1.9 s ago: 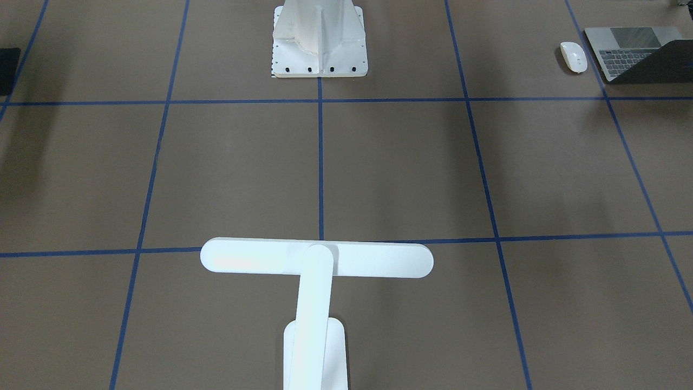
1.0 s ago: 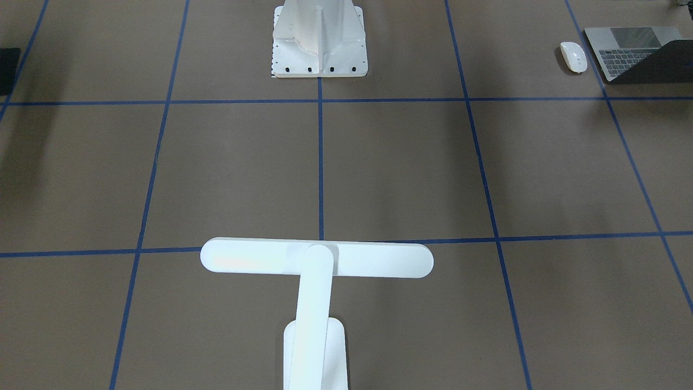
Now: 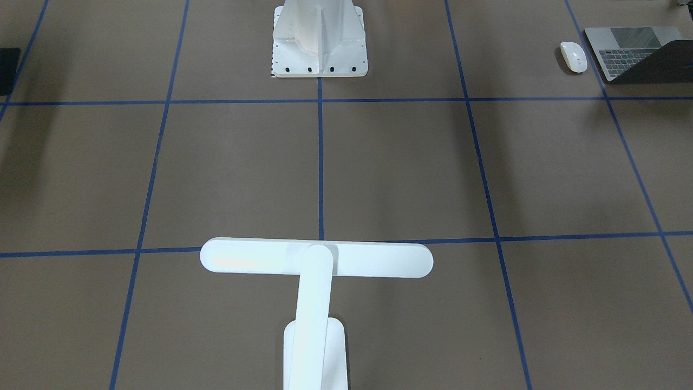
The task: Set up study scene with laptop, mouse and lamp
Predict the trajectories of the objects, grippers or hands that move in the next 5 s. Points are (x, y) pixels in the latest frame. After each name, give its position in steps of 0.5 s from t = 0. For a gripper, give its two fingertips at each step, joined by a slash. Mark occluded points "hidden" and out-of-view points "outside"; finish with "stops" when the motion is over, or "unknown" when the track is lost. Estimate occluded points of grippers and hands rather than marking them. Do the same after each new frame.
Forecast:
gray laptop: (645, 55) (645, 55) (645, 55) (645, 55) (645, 55) (651, 56) (661, 64) (670, 80) (656, 99) (630, 118) (579, 133)
robot's left gripper: outside outside outside outside outside outside outside outside outside outside (630, 120)/(630, 122)

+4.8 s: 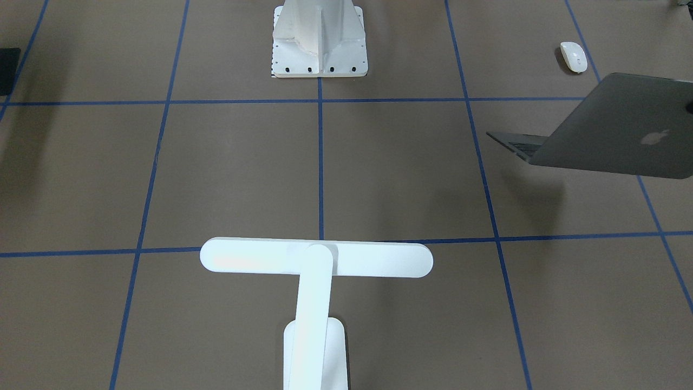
gray laptop: (616, 128) (538, 139) (478, 160) (428, 186) (408, 199) (401, 205) (398, 205) stops
robot's left gripper: outside (565, 127)/(566, 129) (472, 148)/(473, 150) (428, 185)/(429, 188) (415, 217)/(415, 220) (414, 231)/(414, 233) (411, 233)/(412, 235) (409, 223)/(411, 244) (439, 197)/(443, 244) (535, 159)/(531, 196) (641, 143)/(623, 166)

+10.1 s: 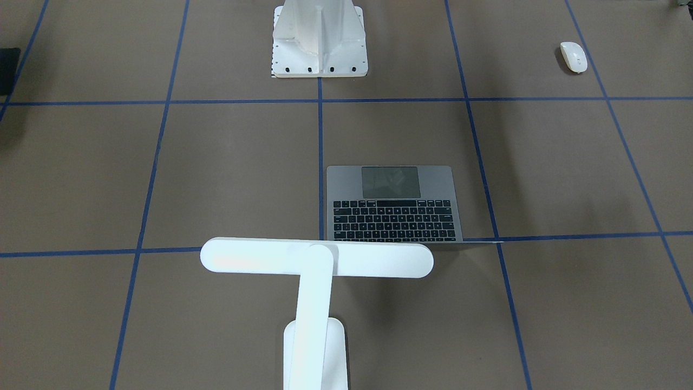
black mouse pad: (7, 70) (7, 70) (7, 69) (7, 70) (7, 74) (15, 100) (27, 138) (46, 169) (100, 173) (153, 178) (192, 182)
robot's right gripper: outside outside outside outside outside outside outside (13, 164)/(13, 164) (69, 182)/(69, 182) (139, 168)/(139, 168) (208, 129)/(208, 129)

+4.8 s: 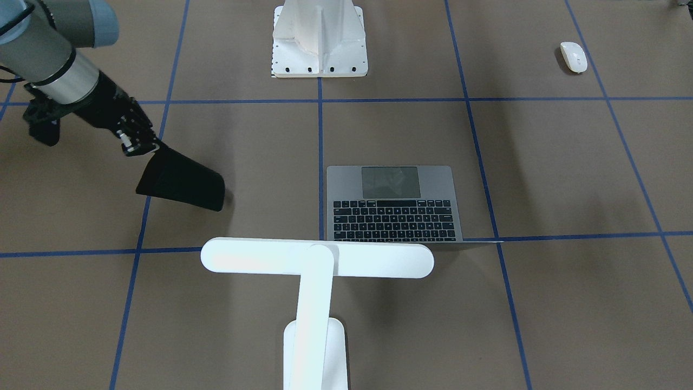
black mouse pad: (181, 180) (205, 184) (229, 189) (248, 193) (254, 199) (260, 205) (264, 210) (262, 214) stops
robot's right gripper: (180, 147)/(180, 147) (229, 138)/(229, 138) (244, 178)/(244, 178) (245, 214)/(245, 213) (264, 227)/(264, 226) (275, 224)/(275, 224) (265, 233)/(265, 233) (260, 237)/(260, 236) (257, 247)/(249, 222) (224, 243)/(201, 218) (148, 227)/(114, 212)

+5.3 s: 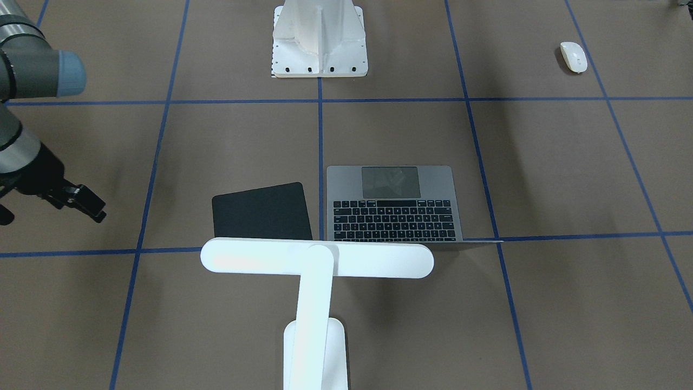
robot's left gripper: outside/(687, 111) (659, 107)/(626, 100) (625, 82)/(593, 78) (616, 62)/(584, 61) (605, 54)/(574, 53) (604, 52)/(573, 51) (593, 52)/(564, 52) (589, 53)/(560, 52) (585, 56)/(557, 55) (580, 57)/(558, 56) (573, 55)/(555, 53)
robot's right gripper: (85, 216)/(47, 206) outside outside outside stops

